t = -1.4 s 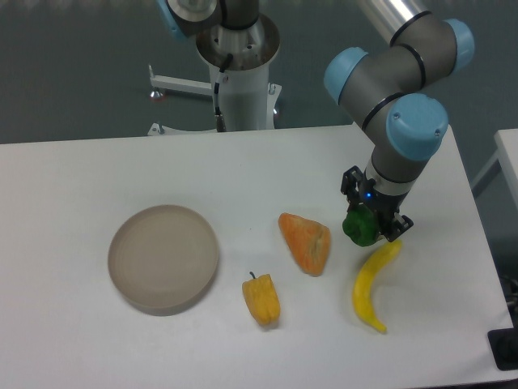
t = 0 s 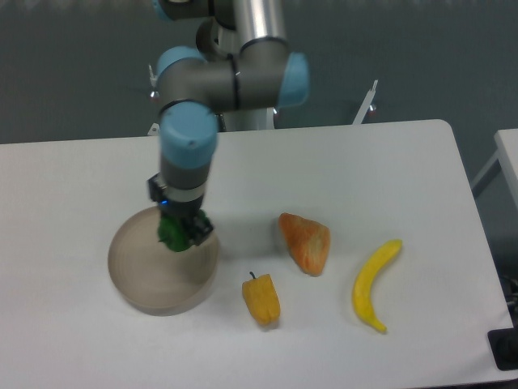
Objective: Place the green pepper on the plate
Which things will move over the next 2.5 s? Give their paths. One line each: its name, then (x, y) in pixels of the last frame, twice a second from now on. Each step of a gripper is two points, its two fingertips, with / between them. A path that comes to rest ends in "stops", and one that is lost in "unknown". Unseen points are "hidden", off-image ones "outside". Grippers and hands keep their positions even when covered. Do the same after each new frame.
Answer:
green pepper: (176, 232) (154, 242) (155, 253) stops
gripper: (180, 235)/(170, 225) (162, 255)/(134, 225) (170, 257)/(140, 226) (284, 240)/(247, 214) (344, 223)/(314, 190) (375, 210)/(348, 175)

